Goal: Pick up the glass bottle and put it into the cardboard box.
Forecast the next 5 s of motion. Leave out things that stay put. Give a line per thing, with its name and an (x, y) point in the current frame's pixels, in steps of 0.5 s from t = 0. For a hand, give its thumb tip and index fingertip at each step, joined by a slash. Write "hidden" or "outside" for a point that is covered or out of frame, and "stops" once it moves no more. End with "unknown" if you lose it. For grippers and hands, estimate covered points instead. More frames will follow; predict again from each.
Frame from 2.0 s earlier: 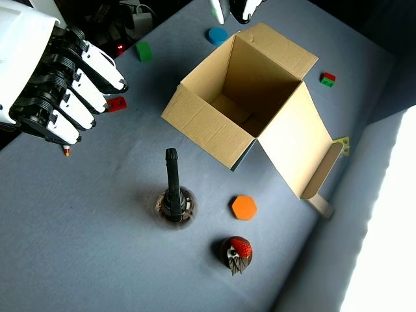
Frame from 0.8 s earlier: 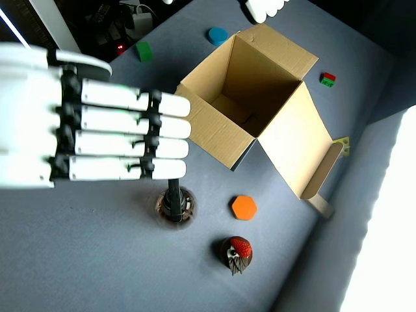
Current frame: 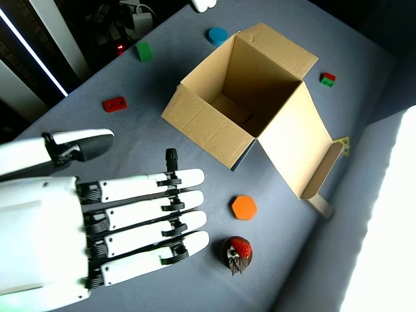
glass spray bottle with black trigger: (175, 197) (175, 197) (175, 197) (175, 197) (174, 196) (172, 194) (170, 192) (168, 180) (165, 167) (164, 147) (176, 103)
left robot hand: (112, 138)/(203, 176) (131, 187)/(222, 184) (144, 192)/(228, 187) (153, 192)/(232, 186) (155, 194)/(229, 187) (155, 195)/(228, 188) (157, 195)/(215, 189) (149, 178)/(207, 172) (140, 160)/(199, 155) (133, 135)/(196, 131) (137, 82)/(216, 78)
right robot hand: outside outside (92, 7)/(165, 32) (97, 22)/(164, 43) (101, 33)/(166, 51) (99, 34)/(163, 51) (107, 44)/(168, 59) (109, 46)/(169, 61) (112, 49)/(171, 63) stops

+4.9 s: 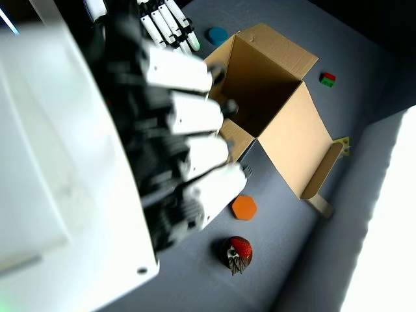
glass spray bottle with black trigger: (170, 111) (198, 73) (220, 69) (230, 71) (238, 74) (238, 78) (238, 82) (234, 85) (231, 88) (225, 90) (220, 90)
left robot hand: (130, 91)/(209, 88) (166, 45)/(242, 40) (198, 45)/(254, 36) (211, 47)/(257, 39) (221, 50)/(259, 43) (220, 55)/(257, 47) (220, 58)/(257, 51) (222, 57)/(266, 53) (224, 56)/(274, 55) (219, 45)/(282, 42) (162, 46)/(217, 91)
right robot hand: (114, 51)/(170, 63) outside outside outside (121, 59)/(176, 65) (124, 60)/(178, 65) (126, 62)/(180, 66) (125, 64)/(179, 66) (124, 65)/(178, 67) (121, 57)/(180, 65) (116, 44)/(181, 60)

